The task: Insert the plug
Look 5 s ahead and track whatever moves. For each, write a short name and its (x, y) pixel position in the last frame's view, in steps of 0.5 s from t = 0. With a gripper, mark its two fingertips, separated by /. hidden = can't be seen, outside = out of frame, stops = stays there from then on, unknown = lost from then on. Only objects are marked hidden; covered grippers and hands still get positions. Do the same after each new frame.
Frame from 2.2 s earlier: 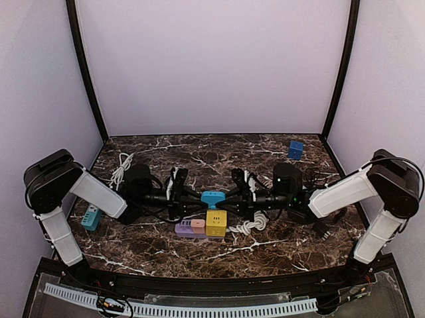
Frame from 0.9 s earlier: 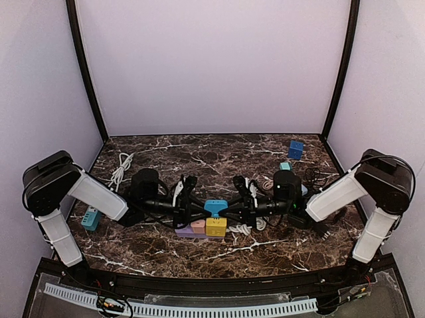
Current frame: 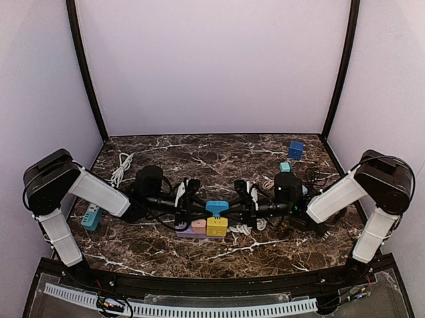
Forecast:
blue plug adapter: (217, 207) (215, 208) (215, 210) (216, 212) (216, 214) stops
robot's left gripper: (212, 211)/(212, 215) (212, 212)/(211, 216) (211, 215)/(210, 218) (211, 215)/(211, 218) (214, 211)/(210, 229) (205, 200)/(203, 223) (179, 192)/(183, 214) (154, 200)/(164, 214) (147, 202)/(159, 212) (141, 197)/(154, 206) (142, 198)/(154, 207)
robot's right gripper: (219, 214)/(220, 211) (219, 215)/(219, 212) (218, 219)/(218, 216) (219, 219)/(219, 216) (216, 225)/(216, 217) (218, 227)/(220, 206) (225, 176)/(240, 159) (280, 177)/(303, 176) (285, 170)/(301, 170) (281, 169)/(293, 168) (285, 171)/(301, 170)

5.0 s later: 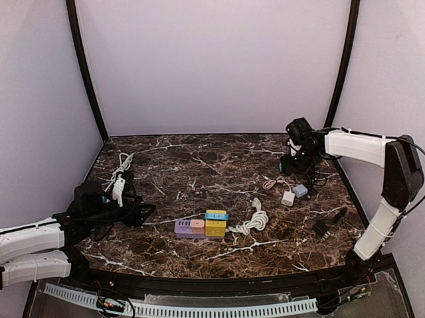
white charger with cable: (288, 198) (288, 198) (281, 189) (244, 152) (213, 161) (182, 171) (172, 172) (168, 170) (162, 174) (158, 181) (156, 191)
robot's left gripper: (142, 199)/(154, 207) (143, 198)/(155, 207) (143, 198)/(155, 207) (151, 181)/(158, 200) (152, 156)/(154, 177) (164, 167)/(169, 178) (165, 167)/(168, 173) (165, 167)/(167, 171) (156, 169)/(159, 173) (155, 177)/(158, 181) (152, 192)/(155, 195)
robot's right gripper: (284, 174)/(300, 173) (282, 196)/(299, 197) (283, 199)/(291, 199) (238, 159)/(245, 149) (201, 187)/(202, 172) (176, 180)/(176, 165) (163, 180)/(163, 166) (162, 181)/(166, 150) (215, 189)/(226, 155) (239, 244)/(245, 215) (231, 233)/(231, 211)

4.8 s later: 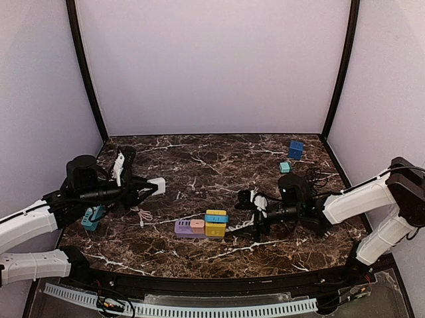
blue plug adapter: (216, 218) (213, 216) (193, 208) stops
yellow cube socket: (216, 223) (212, 222) (193, 213) stops
purple power strip: (200, 230) (196, 229) (178, 222) stops
small pink charger: (198, 226) (194, 225) (176, 218) stops
white charger with cable: (157, 186) (155, 201) (155, 201) (156, 151) (169, 135) (170, 138) (171, 146) (187, 177) (185, 187) (185, 187) (189, 176)
robot's left gripper: (153, 183)/(156, 186) (151, 202)/(154, 205) (151, 199)/(154, 202) (153, 151)/(155, 156) (165, 127)/(166, 134) (169, 133)/(169, 140) (167, 138)/(168, 147) (169, 176)/(170, 196) (179, 182)/(181, 196) (181, 187)/(181, 196) (183, 176)/(184, 185)
robot's right gripper: (232, 233)/(235, 208) (219, 228)/(217, 213) (199, 216)/(194, 203) (212, 198)/(208, 172) (189, 154)/(192, 139) (175, 142)/(177, 132) (171, 147)/(172, 143) (196, 182)/(198, 177) (185, 191)/(187, 184) (184, 193)/(186, 185) (184, 193)/(192, 168)

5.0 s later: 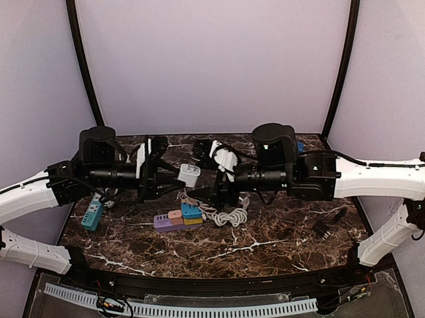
white charger with cable: (189, 175) (184, 148) (183, 148) (185, 162) (189, 187) (190, 186) (191, 184) (191, 173) (191, 169) (218, 170) (237, 185)
robot's left gripper: (183, 173)/(184, 182) (180, 148)/(182, 153) (181, 148)/(181, 154) (175, 158)/(178, 180) (182, 181)/(182, 197) (185, 184)/(185, 196) (186, 182)/(186, 190) (187, 171)/(187, 177) (186, 168)/(186, 175) (178, 178)/(182, 201) (173, 205)/(175, 217)
robot's right gripper: (187, 192)/(196, 165) (191, 164)/(198, 146) (185, 150)/(187, 145) (194, 164)/(197, 157) (192, 195)/(193, 186) (191, 193)/(192, 184) (188, 201)/(195, 167) (196, 178)/(203, 159) (190, 173)/(190, 168) (222, 170)/(226, 167) (238, 190)/(242, 187)

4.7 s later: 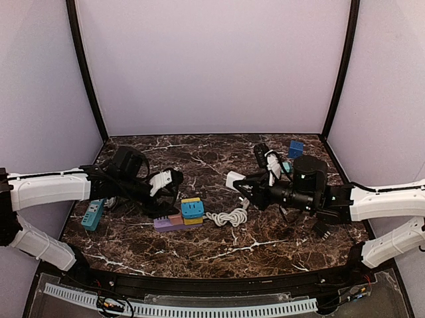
blue plug adapter: (192, 209) (194, 210) (194, 209) (186, 201) (180, 194) (180, 194) (180, 195) (180, 195) (180, 197) (182, 200) (185, 202)
yellow cube socket: (193, 213) (194, 213) (193, 211) (184, 205) (177, 200) (177, 200) (177, 200) (177, 201) (177, 202) (178, 204) (181, 207)
purple power strip: (178, 221) (179, 222) (178, 223) (172, 220) (167, 218) (167, 218) (166, 218) (166, 219) (167, 220) (167, 222) (171, 226)
small pink charger: (175, 217) (176, 218) (176, 218) (171, 214) (167, 211) (167, 211) (167, 212) (167, 213) (168, 214) (168, 216) (172, 219)
white charger with cable: (236, 181) (237, 187) (238, 192) (235, 191) (232, 191) (228, 193) (224, 195) (222, 195) (222, 196) (221, 199) (220, 202)
robot's left gripper: (175, 195)/(178, 212) (172, 209)/(174, 220) (175, 217)/(177, 222) (163, 209)/(168, 213) (160, 200)/(171, 213) (173, 180)/(164, 200) (179, 182)/(167, 198) (177, 188)/(168, 202) (176, 189)/(166, 204) (180, 195)/(169, 209) (181, 197)/(172, 209)
robot's right gripper: (235, 184)/(239, 180) (238, 192)/(242, 188) (238, 195)/(243, 192) (236, 198)/(240, 194) (232, 192)/(236, 188) (225, 198)/(228, 193) (223, 200)/(224, 195) (222, 198)/(224, 193) (222, 200)/(223, 195) (221, 202)/(223, 197) (221, 204)/(223, 199)

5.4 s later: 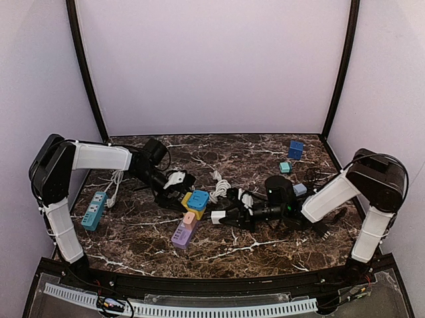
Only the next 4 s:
blue plug adapter: (198, 199) (202, 201) (204, 199) (205, 197) (203, 193) (202, 190) (212, 191) (205, 185) (198, 178)
yellow cube socket: (194, 206) (197, 207) (199, 205) (201, 203) (198, 200) (198, 197) (207, 198) (201, 193) (194, 189)
purple power strip: (189, 228) (191, 229) (193, 228) (194, 226) (194, 222) (195, 219) (207, 220) (203, 216) (199, 211)
small pink charger: (189, 220) (193, 221) (195, 219) (197, 217) (196, 213) (197, 210) (209, 211) (205, 205) (201, 199)
white charger with cable: (218, 217) (217, 213) (218, 211) (218, 208) (213, 203) (212, 200) (223, 202) hidden hidden
robot's left gripper: (191, 197)/(186, 211) (196, 198)/(190, 213) (196, 198)/(191, 213) (197, 196)/(194, 210) (195, 192)/(193, 207) (193, 191)/(192, 205) (199, 190)/(201, 204) (184, 181)/(192, 193) (159, 187)/(174, 205)
robot's right gripper: (219, 220)/(220, 214) (218, 217)/(219, 211) (217, 215)/(218, 209) (218, 211)/(219, 206) (212, 206)/(213, 201) (209, 204)/(210, 198) (224, 211)/(228, 198) (231, 203)/(240, 189) (201, 201)/(221, 186)

